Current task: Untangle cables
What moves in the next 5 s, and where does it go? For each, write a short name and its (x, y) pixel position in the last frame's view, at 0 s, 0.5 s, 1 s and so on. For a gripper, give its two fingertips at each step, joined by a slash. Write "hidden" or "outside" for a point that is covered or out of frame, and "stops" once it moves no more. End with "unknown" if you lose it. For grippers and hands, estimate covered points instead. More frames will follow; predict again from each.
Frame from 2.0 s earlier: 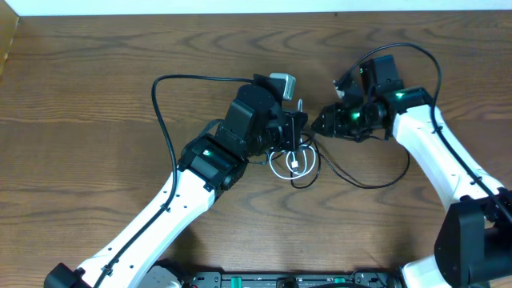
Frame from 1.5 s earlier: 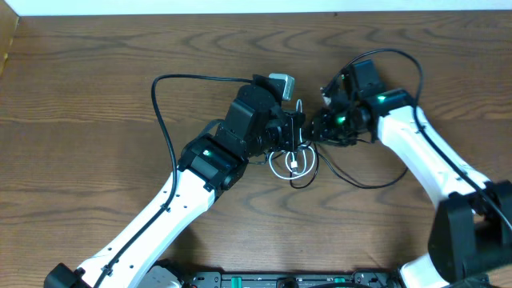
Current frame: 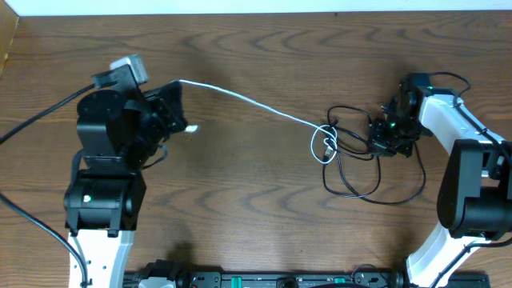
white cable: (276, 122) (309, 143) (322, 150) (325, 152) (326, 152) (326, 152) (297, 122) (258, 120) (251, 120) (233, 101) (216, 87)
long black cable: (373, 159) (379, 152) (379, 151) (379, 151) (379, 151) (379, 151) (360, 153) (336, 159) (332, 160) stops
short black cable: (352, 160) (360, 150) (357, 144) (356, 143) (356, 143) (356, 143) (348, 150) (329, 158) (325, 159) stops
robot's left gripper: (177, 87)/(178, 87) (210, 107)/(223, 105) (249, 115)/(268, 117) (299, 133)/(315, 139) (308, 149)/(322, 157) (310, 148)/(314, 151) (263, 117)/(264, 117) (174, 98)/(175, 98) (180, 101)/(182, 101) (165, 58)/(167, 58) (150, 44)/(152, 44)
robot's right gripper: (368, 152)/(368, 152) (352, 126)/(352, 126) (349, 118)/(349, 118) (348, 118)/(348, 118) (348, 118)/(348, 118) (348, 119)/(348, 119) (374, 131)/(374, 131) (400, 142)/(400, 142) (342, 122)/(355, 123) (295, 127)/(311, 124) (284, 132)/(300, 125)

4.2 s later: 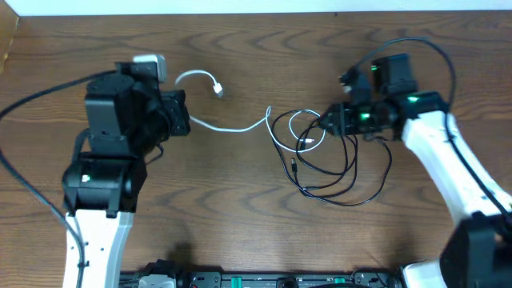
white cable: (252, 119) (220, 90) (213, 85) (202, 86) (171, 100) (161, 106) (174, 103) (198, 98) (204, 92) (198, 84) (194, 89)
long black cable: (332, 160) (332, 160) (332, 160) (332, 160) (332, 160) (332, 160) (339, 158) (351, 154) (360, 149) (366, 145) (367, 143)
short black cable: (325, 159) (325, 159) (325, 159) (325, 161) (325, 162) (325, 162) (332, 158) (345, 153) (360, 149) (377, 148) (382, 145)
robot's left gripper: (179, 90)/(181, 90) (160, 54)/(162, 55) (148, 45)/(150, 46) (140, 41)/(142, 41) (68, 34)/(71, 35) (39, 33)/(42, 33) (40, 37)/(43, 37) (92, 36)/(94, 35) (108, 22)/(110, 21) outside outside
robot's right gripper: (317, 123)/(331, 122) (288, 129)/(304, 124) (278, 137)/(294, 127) (246, 146)/(256, 132) (274, 132)/(289, 126) (297, 146)/(314, 146) (296, 168)/(310, 161) (311, 161)/(311, 161) (379, 104)/(379, 104) (392, 126)/(399, 129) (354, 131)/(386, 137)

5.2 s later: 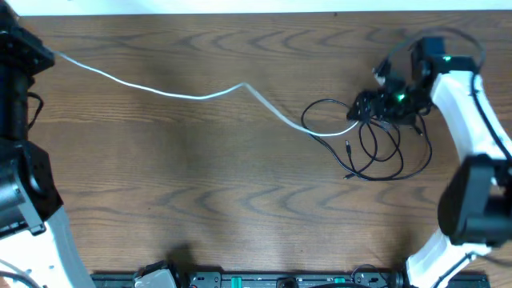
white cable: (192, 94) (196, 82) (188, 86) (210, 98) (235, 110) (265, 126) (278, 127) (289, 124) (304, 132) (330, 142) (329, 142)
short black cable: (382, 143) (382, 143) (382, 143) (382, 143) (382, 143) (382, 143) (378, 141) (363, 135) (364, 142) (366, 146) (370, 145)
robot's left gripper: (1, 4)/(3, 2) outside outside outside (158, 66)/(160, 65) (197, 82)/(198, 82) (214, 87)/(216, 87) (239, 96)/(241, 96) (294, 109)/(295, 110) (322, 131)/(323, 131) (313, 126)/(314, 126)
robot's right gripper: (348, 114)/(378, 116) (353, 91)/(383, 88) (343, 104)/(361, 102) (351, 130)/(369, 129) (350, 131)/(369, 129) (360, 116)/(381, 113) (372, 134)/(372, 134) (348, 106)/(348, 106) (355, 121)/(355, 121) (385, 121)/(393, 124) (383, 121)/(417, 137)

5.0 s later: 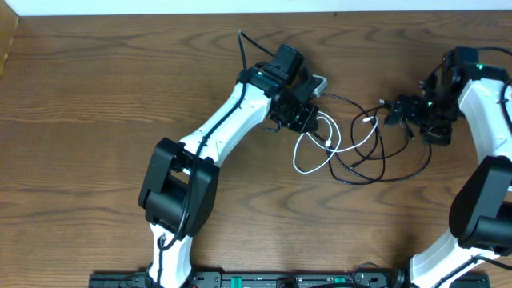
white cable: (329, 142) (318, 134) (316, 137) (314, 147) (309, 138) (305, 137) (302, 148) (302, 154) (294, 151) (288, 147) (306, 112)
robot's left gripper: (313, 126)/(314, 126) (295, 111)/(296, 111) (293, 113)/(294, 113) (292, 112)/(293, 113) (292, 112)/(293, 113) (296, 113)/(298, 113) (296, 124)/(311, 125) (253, 108)/(272, 107) (239, 109)/(258, 108) stops
robot's right gripper: (383, 121)/(417, 137) (365, 95)/(393, 104) (357, 125)/(370, 130) (379, 142)/(379, 142) (359, 128)/(359, 128) (317, 118)/(317, 118) (318, 132)/(318, 132) (304, 137)/(321, 137) (292, 153)/(311, 148) (292, 146)/(293, 146) (314, 87)/(314, 87)

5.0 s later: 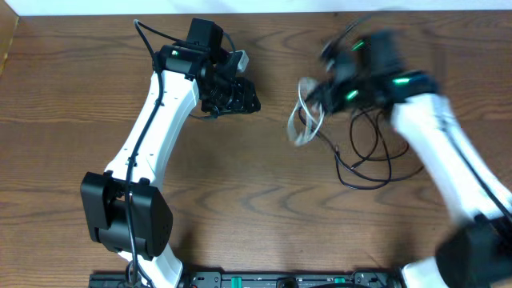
white cable: (306, 112) (429, 82) (486, 76) (499, 86) (499, 86) hidden (499, 86) stops
short black cable: (372, 147) (372, 147) (372, 147) (372, 147) (372, 147) (372, 147) (372, 147) (372, 144) (394, 86) (433, 70) (420, 78)
robot's right gripper: (314, 87)/(314, 87) (463, 22)/(463, 22) outside outside (456, 58)/(481, 84) (386, 99)/(414, 99) (371, 121)/(385, 119) (379, 129)/(379, 129) (411, 31)/(411, 31) outside outside

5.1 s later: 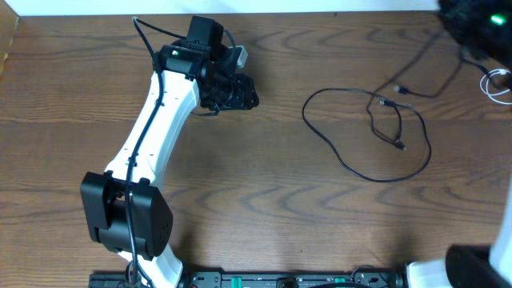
short black cable: (416, 80) (386, 54) (428, 40) hidden (493, 146) (496, 138) stops
robot's right gripper: outside outside outside outside outside (505, 73)/outside (434, 113)/(464, 136) (391, 141)/(421, 155) (390, 126)/(416, 138) (390, 118)/(404, 122) (399, 130)/(399, 130)

